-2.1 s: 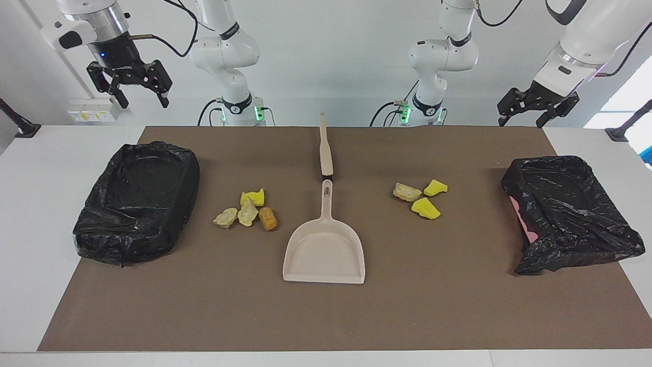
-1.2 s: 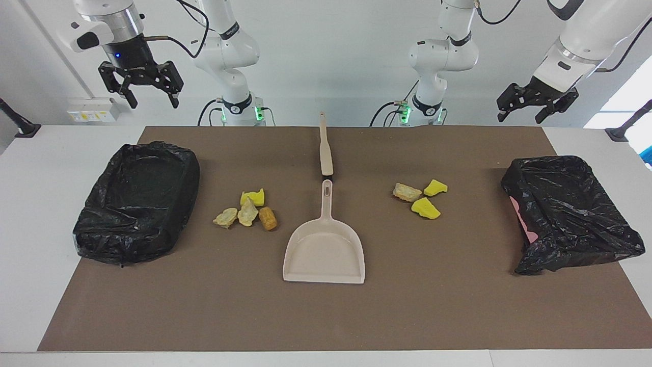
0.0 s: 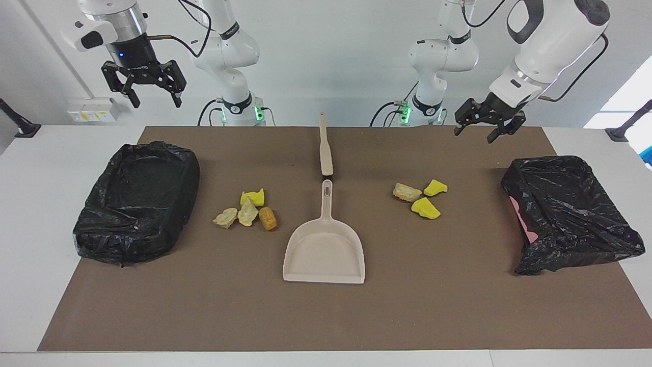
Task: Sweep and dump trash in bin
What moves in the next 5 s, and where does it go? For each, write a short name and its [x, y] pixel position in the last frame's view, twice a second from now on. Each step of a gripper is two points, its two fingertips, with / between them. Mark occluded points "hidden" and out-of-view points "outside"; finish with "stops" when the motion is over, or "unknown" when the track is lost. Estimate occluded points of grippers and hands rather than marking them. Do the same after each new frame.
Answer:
beige hand brush: [325, 150] [325, 150] [325, 150] [325, 150] [325, 150] [325, 150] [341, 160] [378, 169] [427, 181] [460, 184] [453, 182]
robot's left gripper: [455, 134]/[486, 141] [411, 135]/[441, 143] [363, 127]/[390, 136] [327, 127]/[351, 132] [312, 126]/[335, 129] [316, 133]/[329, 134] [334, 140]/[340, 139] [365, 149]/[372, 147] [409, 164]/[416, 161] [441, 167]/[447, 163] [430, 164]/[437, 161]
robot's right gripper: [139, 105]/[177, 105] [139, 105]/[177, 105] [140, 105]/[177, 104] [158, 112]/[195, 110] [214, 164]/[247, 161] [246, 188]/[277, 188] [281, 199]/[312, 199] [289, 204]/[319, 204] [306, 201]/[336, 199] [312, 201]/[339, 198] [318, 203]/[330, 203]

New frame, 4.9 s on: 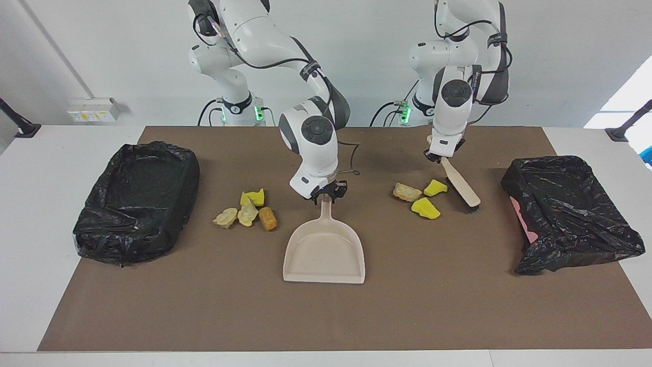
beige dustpan: [324, 247] [324, 246] [334, 230] [328, 205] [325, 196] [338, 185] [338, 185] [338, 185] [297, 188] [222, 184] [170, 179]
beige hand brush: [458, 180] [439, 186] [413, 186] [413, 186] [413, 186] [406, 184] [382, 178] [366, 176] [374, 173] [363, 164] [352, 157]
tan bread piece: [406, 192] [399, 193] [376, 193] [376, 193] [375, 193] [374, 194] [358, 189] [342, 188] [299, 190] [224, 187] [179, 183]
small yellow sponge piece: [435, 188] [423, 189] [397, 189] [397, 189] [397, 189] [391, 190] [370, 182] [343, 173] [307, 174] [240, 170] [196, 166]
large yellow sponge piece: [425, 208] [422, 208] [398, 205] [398, 205] [398, 205] [396, 208] [370, 201] [350, 201] [296, 205] [212, 203] [163, 198]
robot's left gripper: [437, 162]/[444, 159] [416, 167]/[423, 166] [405, 165]/[412, 164] [405, 165]/[412, 164] [403, 164]/[410, 163] [392, 161]/[399, 161] [362, 154]/[369, 155] [375, 164]/[382, 164] [383, 159]/[390, 158] [348, 141]/[354, 140] [338, 134]/[344, 134]
robot's right gripper: [315, 202]/[333, 201] [316, 205]/[326, 205] [302, 189]/[310, 184] [285, 191]/[289, 184] [285, 184]/[286, 176] [299, 175]/[301, 168] [298, 176]/[300, 169] [296, 177]/[298, 170] [263, 175]/[268, 168] [172, 153]/[181, 147] [64, 137]/[74, 131]

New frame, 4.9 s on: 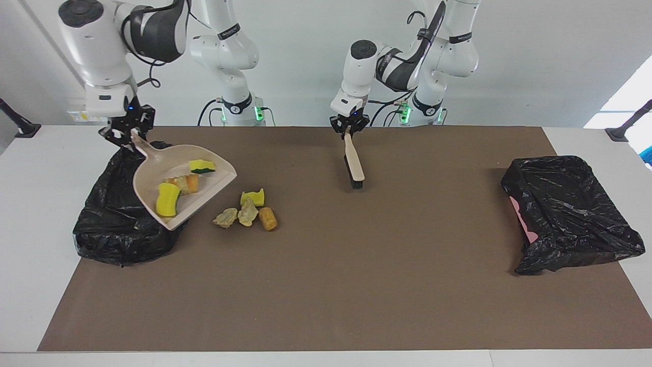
beige dustpan: [180, 180] [140, 174] [109, 169] [110, 169] [119, 136] [182, 160] [235, 186] [292, 236] [346, 258] [358, 258] [361, 257]
tan bread piece: [182, 183] [168, 181] [157, 178] stops
small yellow sponge piece: [202, 166] [180, 165] [163, 164] stops
large yellow sponge piece: [167, 200] [151, 195] [139, 191] [150, 197] [141, 215] stops
robot's left gripper: [338, 134]/[344, 134] [338, 138]/[351, 137] [358, 151]/[383, 148] [410, 158]/[438, 158] [463, 157]/[494, 156] [471, 155]/[503, 154] [487, 148]/[520, 146] [488, 140]/[523, 139] [494, 140]/[528, 139] stops
robot's right gripper: [87, 142]/[97, 136] [51, 139]/[59, 131] [52, 144]/[58, 136] [49, 136]/[54, 128] [50, 97]/[56, 88] [127, 122]/[136, 117] [225, 158]/[235, 155] [286, 194]/[297, 193] [344, 210]/[354, 210] [356, 211]/[366, 211] [349, 200]/[375, 200]

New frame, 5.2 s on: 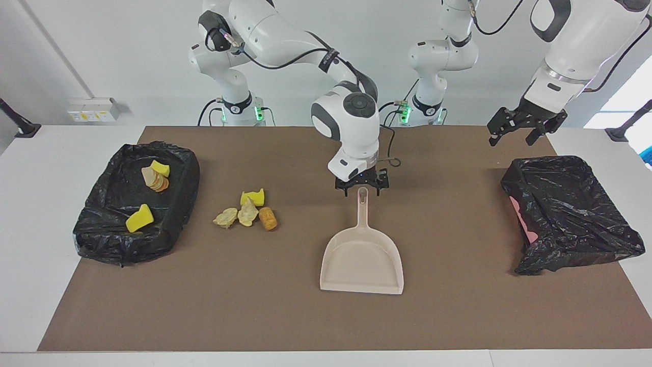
beige dustpan: [362, 257] [362, 257] [362, 257] [362, 257] [362, 257] [362, 257] [362, 258] [381, 236] [369, 219] [340, 187] [333, 182]
beige hand brush: [347, 152] [347, 152] [347, 152] [347, 152] [347, 152] [347, 152] [310, 157] [246, 193] [218, 209] [222, 208] [250, 204]
notched yellow sponge piece: [253, 198] [253, 198] [253, 198] [253, 198] [253, 198] [253, 198] [253, 198] [253, 198] [253, 198] [253, 198] [277, 192]
pale beige food scrap: [225, 217] [225, 217] [225, 217] [225, 217] [225, 217] [225, 217] [225, 217] [225, 217] [227, 217] [232, 211] [260, 204]
pale yellowish food scrap: [248, 213] [248, 213] [248, 213] [248, 213] [248, 213] [248, 213] [248, 213] [248, 213] [248, 213] [248, 213] [271, 208]
golden brown nugget: [267, 218] [267, 218] [267, 218] [267, 218] [267, 218] [267, 218] [267, 218] [267, 218] [267, 218] [267, 218] [282, 218]
robot's left gripper: [490, 146]/[524, 146] [445, 177]/[479, 181] [387, 198]/[418, 205] [358, 204]/[387, 211] [352, 205]/[372, 209] [358, 207]/[368, 209] [377, 198]/[387, 200] [402, 180]/[411, 185] [385, 167]/[392, 173] [372, 156]/[376, 163] [371, 159]/[374, 166]
robot's right gripper: [347, 187]/[375, 186] [338, 134]/[364, 132] [333, 127]/[356, 125] [333, 129]/[349, 127] [340, 130]/[346, 129] [325, 131]/[331, 130] [271, 142]/[279, 141] [228, 168]/[236, 168] [207, 180]/[215, 180] [223, 176]/[230, 176] [265, 172]/[272, 171]

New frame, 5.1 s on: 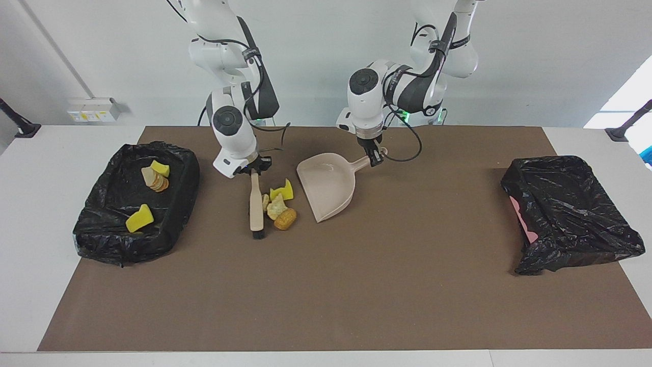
beige dustpan: [332, 182] [331, 185] [335, 193] [346, 198] [362, 208] [352, 208] [344, 205] stops
beige hand brush: [256, 203] [292, 195] [267, 201] [285, 226] [305, 228] [319, 204] [303, 196] [271, 210] [282, 211] [292, 201] [280, 184]
notched yellow sponge piece: [282, 191] [324, 173] [327, 180] [338, 185] [351, 194] [342, 194] [335, 191] stops
pale beige food scrap: [266, 203] [306, 194] [302, 198] [306, 197] [305, 197] [304, 195] stops
pale yellowish food scrap: [276, 207] [322, 206] [325, 213] [340, 220] [356, 230] [350, 228] [343, 222] [339, 221] [338, 220] [340, 216] [344, 214]
golden brown nugget: [285, 218] [312, 225] [326, 240] [328, 244] [330, 244] [322, 238] [308, 233] [302, 233] [308, 232] [320, 224] [328, 217]
robot's left gripper: [371, 159]/[374, 166] [369, 164]/[372, 171] [374, 171]/[378, 178] [393, 175]/[398, 182] [400, 180]/[405, 187] [390, 180]/[395, 187] [382, 182]/[386, 189] [385, 178]/[389, 185] [380, 175]/[385, 182] [378, 179]/[382, 186] [379, 182]/[383, 189]
robot's right gripper: [274, 170]/[280, 168] [291, 164]/[297, 162] [253, 173]/[261, 170] [262, 208]/[268, 204] [274, 206]/[280, 201] [296, 176]/[302, 172] [294, 155]/[301, 152] [256, 186]/[264, 184] [289, 178]/[296, 177] [310, 162]/[316, 160] [285, 146]/[292, 145]

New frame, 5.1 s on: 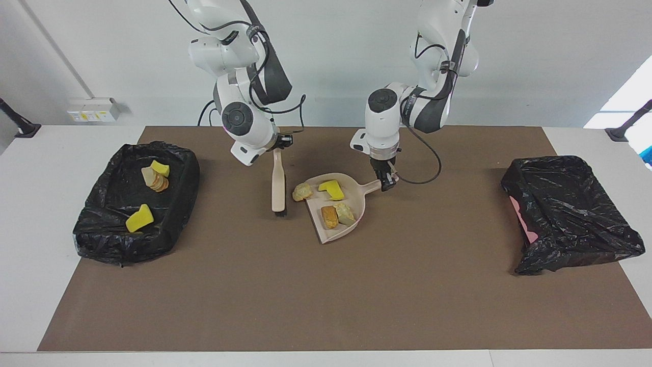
beige dustpan: [340, 204] [341, 204] [341, 204] [343, 205] [370, 207] [406, 210] [438, 201] [529, 180] [568, 180] [598, 182] [618, 186]
beige hand brush: [278, 181] [287, 179] [304, 175] [294, 168] [301, 158] [315, 147] [318, 155] stops
notched yellow sponge piece: [331, 190] [336, 190] [344, 190] [346, 191] [373, 192] [408, 193] [440, 184] [532, 168] [567, 168] [594, 169] [584, 183]
pale beige food scrap: [302, 192] [313, 194] [327, 195] [330, 196] [357, 198] [392, 200] [422, 190] [513, 169] [547, 171] [574, 177] [567, 196]
pale yellowish food scrap: [344, 213] [345, 213] [345, 213] [349, 215] [378, 218] [415, 222] [448, 213] [539, 195] [575, 194] [604, 196] [568, 217]
golden brown nugget: [329, 216] [329, 216] [330, 216] [333, 218] [361, 222] [397, 227] [429, 218] [519, 194] [555, 195] [583, 200] [550, 211]
robot's left gripper: [380, 183]/[384, 190] [381, 184]/[385, 191] [381, 184]/[385, 191] [382, 184]/[386, 192] [415, 191]/[419, 199] [469, 182]/[475, 191] [524, 174]/[531, 183] [589, 167]/[595, 176] [631, 160]/[637, 168] outside outside
robot's right gripper: [277, 147]/[284, 146] [271, 145]/[278, 144] [300, 146]/[306, 144] [294, 141]/[301, 141] [293, 113]/[300, 113] [314, 122]/[321, 122] [316, 130]/[323, 130] [310, 135]/[331, 136] [274, 158]/[302, 158] [206, 166]/[238, 169] [142, 135]/[177, 139]

